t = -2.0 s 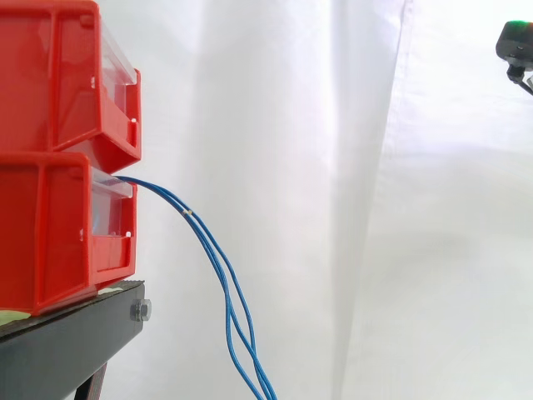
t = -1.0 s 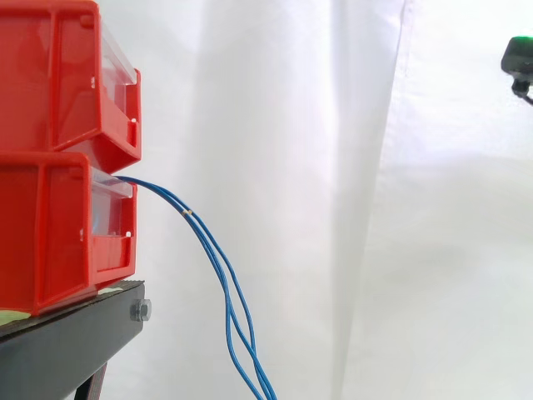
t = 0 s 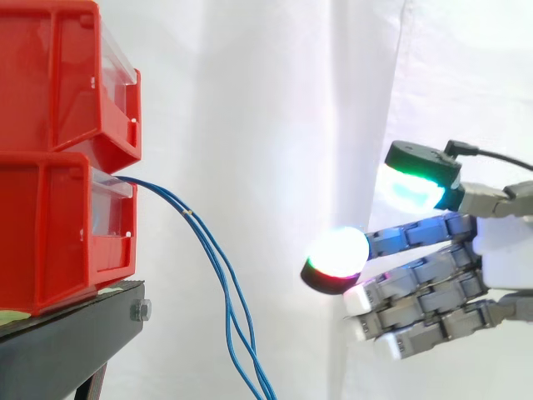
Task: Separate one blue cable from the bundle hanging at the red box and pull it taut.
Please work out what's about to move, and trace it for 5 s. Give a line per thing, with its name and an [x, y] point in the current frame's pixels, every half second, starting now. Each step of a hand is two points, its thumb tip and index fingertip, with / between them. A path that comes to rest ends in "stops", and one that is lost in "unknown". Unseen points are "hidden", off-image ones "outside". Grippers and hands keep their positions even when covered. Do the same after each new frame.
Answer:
blue cable: [223, 275] [223, 275] [232, 270] [240, 265] [249, 260] [267, 257] [286, 253] [304, 250] [311, 242] [277, 250] [260, 253]
blue cable: [230, 268] [230, 268] [237, 266] [244, 263] [251, 260] [274, 253] [297, 245] [321, 238] [330, 224] [331, 222] [331, 218]
blue cable: [221, 273] [221, 273] [230, 269] [239, 264] [248, 260] [270, 254] [291, 248] [312, 242] [316, 241] stops
five-fingered robot hand: [398, 196]/[336, 246] [321, 259]/[260, 310] [295, 235]/[236, 282] [268, 211]/[212, 254] [241, 188]/[188, 227] [241, 179]/[196, 211] [241, 171]/[204, 196] [242, 162]/[212, 181] [244, 143]/[215, 178] [249, 160]/[218, 177] [248, 134]/[222, 177]

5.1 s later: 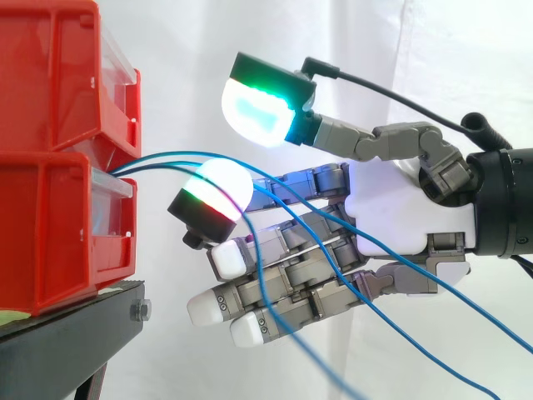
blue cable: [258, 252] [228, 265] [230, 266] [231, 266] [232, 266] [233, 265] [239, 264] [244, 264] stops
blue cable: [331, 217] [341, 234] [331, 238] [322, 242] [315, 246] [315, 234] [326, 169] [323, 153] [323, 149] [324, 152] [328, 160]
blue cable: [318, 241] [311, 242] [304, 243] [297, 244] [293, 246] [298, 235] [321, 166] [331, 147] [330, 145] [330, 142] [326, 133]
five-fingered robot hand: [247, 125]/[223, 177] [252, 165]/[220, 181] [247, 170]/[220, 187] [243, 175]/[221, 192] [240, 180]/[220, 198] [244, 174]/[220, 195] [255, 121]/[228, 155] [263, 117]/[231, 141] [263, 90]/[233, 143] [263, 117]/[232, 139] [261, 109]/[228, 132]

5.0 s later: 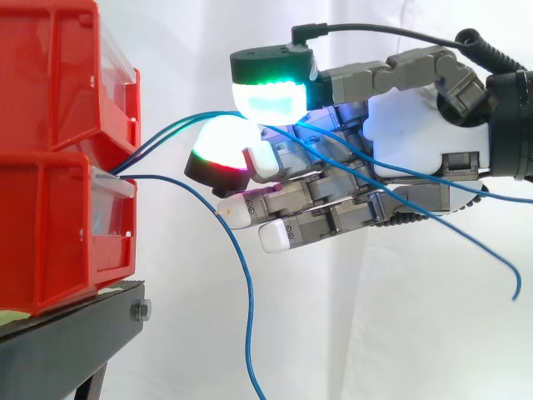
blue cable: [328, 160] [327, 141] [336, 156] [328, 142] [332, 171] [331, 165] [328, 179] [323, 183] [332, 154] [333, 171] [331, 163]
blue cable: [326, 133] [323, 123] [325, 125] [325, 124] [326, 129] [329, 138] [332, 149] [330, 140] [325, 125] [328, 135] [327, 131]
five-fingered robot hand: [261, 109]/[228, 132] [259, 82]/[227, 127] [259, 100]/[227, 127] [259, 99]/[227, 127] [261, 105]/[229, 129] [265, 112]/[230, 133] [270, 122]/[232, 138] [263, 113]/[232, 134] [261, 84]/[230, 127] [264, 105]/[230, 127] [273, 96]/[234, 129]

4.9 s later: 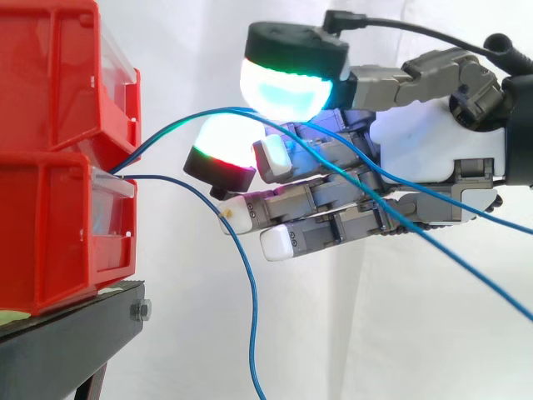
blue cable: [247, 264] [242, 264] [238, 264] [238, 264] [233, 265] [222, 267] stops
blue cable: [332, 167] [328, 146] [331, 168] [332, 174] [318, 194] [258, 261] [250, 265] [246, 266] stops
blue cable: [328, 132] [325, 124] [325, 124] [324, 123] [325, 123] [321, 113] [324, 119] [331, 140] [338, 166] [343, 188] [344, 194]
five-fingered robot hand: [275, 103]/[232, 129] [264, 68]/[239, 127] [278, 99]/[239, 124] [268, 60]/[241, 123] [269, 96]/[238, 121] [282, 108]/[238, 111] [269, 87]/[244, 117] [269, 87]/[251, 131] [273, 105]/[256, 147] [276, 126]/[259, 161] [277, 145]/[262, 172]

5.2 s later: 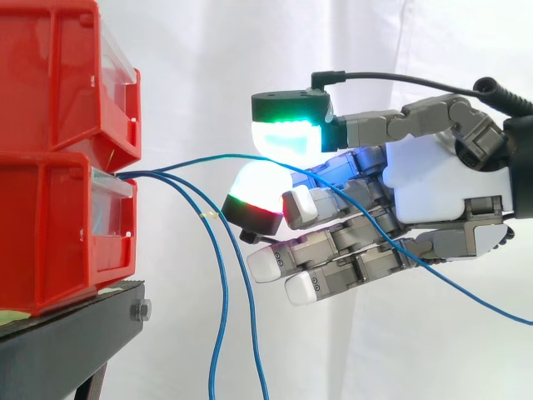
blue cable: [345, 197] [346, 198] [349, 197] [353, 211] [341, 183] [332, 168] [330, 164] [329, 162] stops
five-fingered robot hand: [278, 152]/[263, 176] [278, 154]/[263, 176] [277, 150]/[260, 172] [278, 149]/[259, 170] [278, 148]/[259, 170] [278, 148]/[259, 169] [278, 146]/[258, 168] [278, 143]/[258, 167] [281, 147]/[259, 165] [281, 136]/[259, 164] [278, 123]/[259, 163]

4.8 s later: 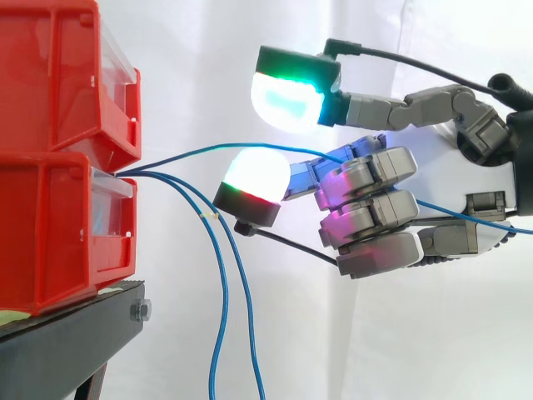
blue cable: [329, 157] [329, 159] [328, 155] [326, 150] [326, 145] [326, 142] [326, 142] [326, 144] [323, 133] [333, 166] [334, 190]
five-fingered robot hand: [279, 115]/[259, 164] [277, 135]/[260, 162] [278, 132]/[260, 158] [279, 129]/[261, 154] [281, 120]/[261, 151] [284, 102]/[261, 150] [285, 105]/[264, 148] [284, 122]/[270, 147] [283, 106]/[274, 132] [295, 142]/[286, 168] [304, 169]/[295, 194]

